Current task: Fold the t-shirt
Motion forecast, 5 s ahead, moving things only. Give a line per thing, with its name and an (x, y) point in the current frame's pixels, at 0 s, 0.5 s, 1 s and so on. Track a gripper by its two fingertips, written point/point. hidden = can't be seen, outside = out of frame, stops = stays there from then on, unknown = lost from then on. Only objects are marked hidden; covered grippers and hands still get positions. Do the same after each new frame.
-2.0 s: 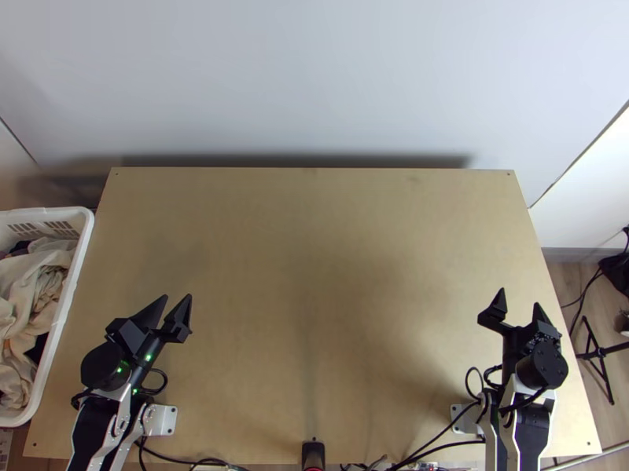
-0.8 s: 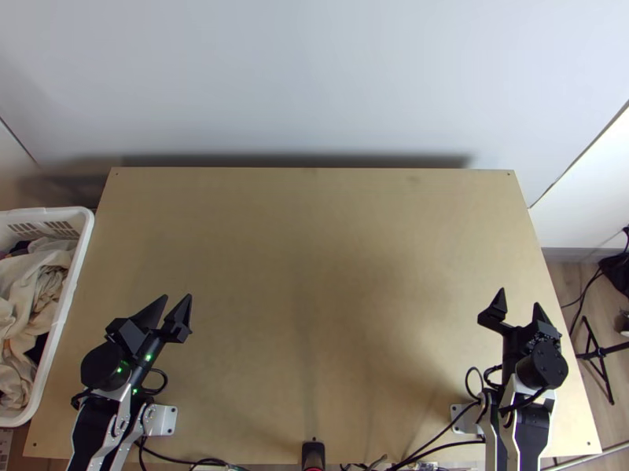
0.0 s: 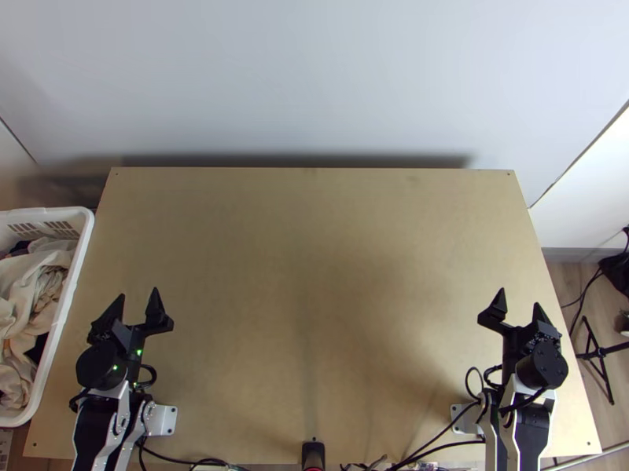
robot's left gripper: (130, 297)/(164, 291) (139, 289)/(177, 294) (159, 290)/(195, 303) (168, 293)/(202, 306) (168, 294)/(201, 305) (156, 292)/(190, 298) (111, 244)/(151, 240) (97, 162)/(140, 154) (126, 125)/(167, 118) (101, 144)/(141, 136) (33, 212)/(70, 197)
robot's right gripper: (499, 287)/(536, 302) (499, 287)/(536, 302) (499, 287)/(536, 302) (496, 286)/(529, 303) (496, 286)/(530, 301) (467, 273)/(506, 276) (474, 213)/(522, 210) (469, 145)/(520, 141) (456, 105)/(504, 104) (453, 118)/(499, 117) (435, 140)/(479, 137)

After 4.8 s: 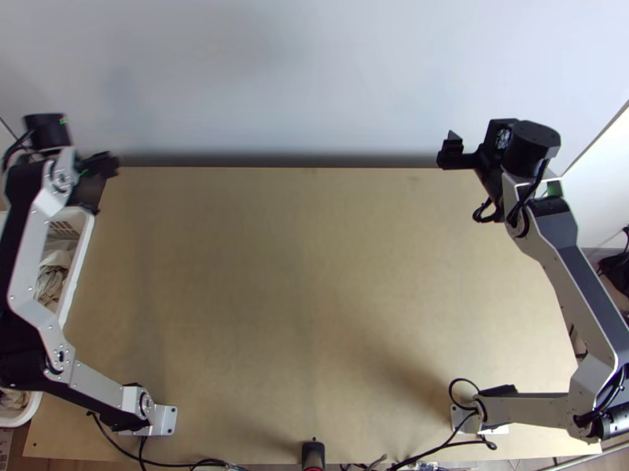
robot's left gripper: (62, 180)/(101, 169) (8, 237)/(45, 220) outside/(16, 251) outside outside outside outside outside outside outside/(14, 275) outside/(12, 277)
robot's right gripper: (444, 130)/(489, 128) (428, 149)/(471, 144) (422, 166)/(465, 160) (421, 171)/(463, 165) (423, 171)/(466, 165) (428, 173)/(471, 167) (429, 174)/(472, 168) (430, 176)/(474, 168) stops

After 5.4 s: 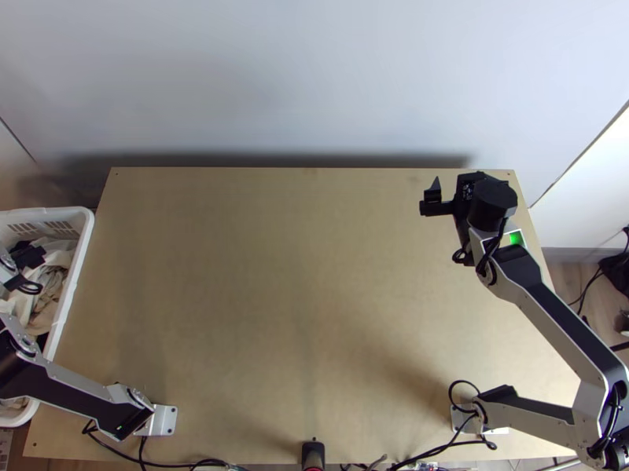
white t-shirt: (27, 281) (27, 281) (27, 281) (27, 281) (40, 277) (61, 272) (111, 261) (182, 259) (224, 258) (258, 256) (293, 254)
robot's left gripper: outside/(28, 262) outside/(14, 274) outside/(6, 283) outside (2, 272)/(2, 272) (122, 237)/(122, 237) (232, 244)/(232, 244) (322, 244)/(322, 244) (402, 233)/(402, 233) (449, 241)/(449, 241) (429, 233)/(463, 248)
robot's right gripper: (434, 175)/(478, 170) (428, 175)/(471, 169) (426, 175)/(469, 168) (426, 178)/(469, 171) (430, 181)/(472, 175) (454, 198)/(498, 195) (468, 241)/(511, 243) (498, 258)/(542, 268) (521, 265)/(566, 281) (537, 282)/(580, 303) (538, 290)/(581, 313)

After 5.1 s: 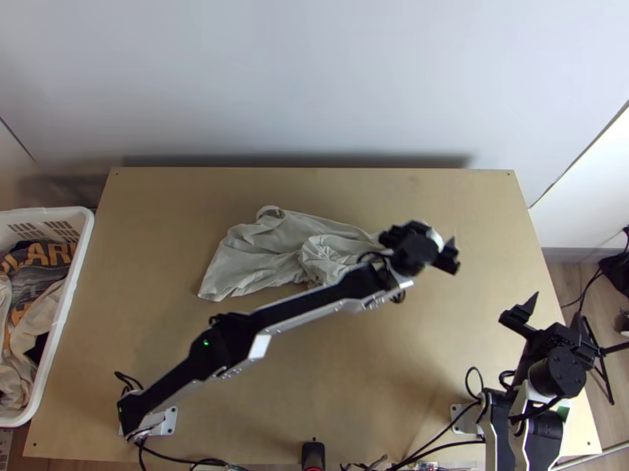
white t-shirt: (300, 254) (313, 257) (314, 257) (314, 257) (314, 257) (314, 257) (314, 257) (314, 257) (314, 257) (314, 257) (314, 252)
robot's left gripper: (421, 224)/(455, 238) (370, 207)/(403, 224) (283, 192)/(317, 207) (192, 211)/(229, 214) (161, 257)/(197, 253) (151, 280)/(187, 274) (148, 289)/(183, 282) stops
robot's right gripper: (534, 290)/(577, 311) (516, 281)/(561, 296) (497, 251)/(544, 258) (445, 217)/(488, 216) (385, 195)/(425, 187) (322, 195)/(357, 185) (287, 208)/(319, 197) (267, 216)/(298, 204) (272, 215)/(300, 204) (280, 215)/(292, 209) (278, 197)/(278, 197)

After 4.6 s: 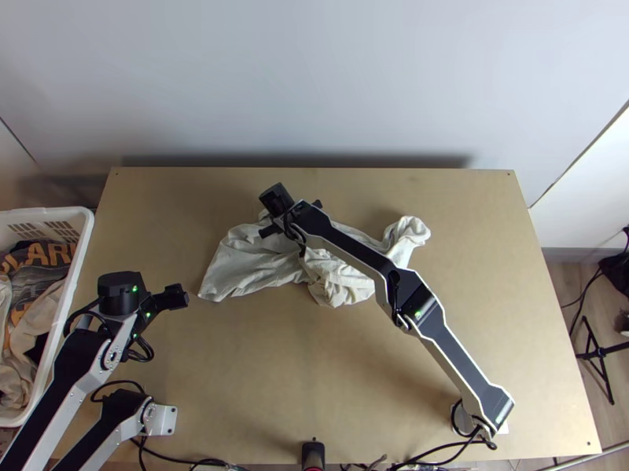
white t-shirt: (314, 257) (314, 250) (317, 229) (311, 182) (337, 169) (374, 179) (355, 150) (366, 154) (380, 157) (388, 159) (374, 166)
robot's left gripper: (146, 293)/(181, 286) (146, 291)/(181, 284) (161, 283)/(195, 280) (170, 269)/(205, 269) (177, 266)/(211, 265) (246, 274)/(277, 287) (313, 284)/(340, 307) (339, 283)/(366, 304) (347, 274)/(347, 274) (245, 211)/(245, 211) (143, 137)/(143, 137)
robot's right gripper: (283, 213)/(288, 211) (275, 187)/(276, 186) (282, 128)/(282, 127) (296, 11)/(297, 11) outside outside outside outside outside outside outside

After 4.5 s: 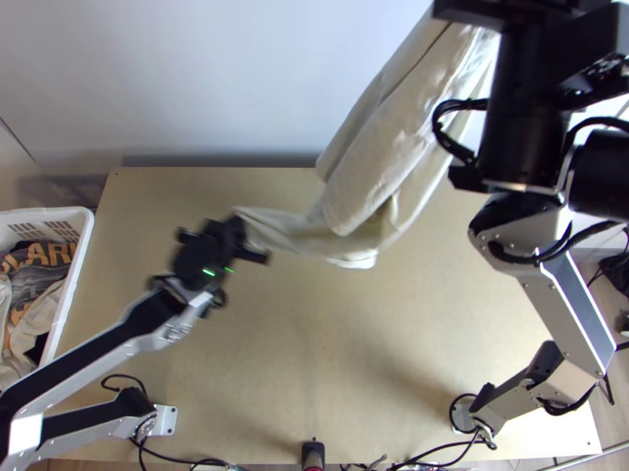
white t-shirt: (388, 159) (374, 166) (359, 173) (345, 181) (349, 208) (354, 235) (347, 255) stops
robot's left gripper: (245, 211)/(245, 211) (143, 137)/(143, 137) (144, 117)/(144, 117) (221, 148)/(221, 148) (236, 223)/(236, 223) (230, 277)/(230, 277) (200, 276)/(225, 306) (198, 271)/(227, 297) (196, 272)/(226, 294) (188, 272)/(220, 291) (181, 271)/(213, 290)
robot's right gripper: outside outside outside (494, 75)/(495, 75) (450, 189)/(451, 189) (460, 251)/(461, 251) (477, 281)/(501, 256) (445, 249)/(478, 231) (392, 220)/(423, 206) (374, 207)/(403, 195) (377, 210)/(405, 198)

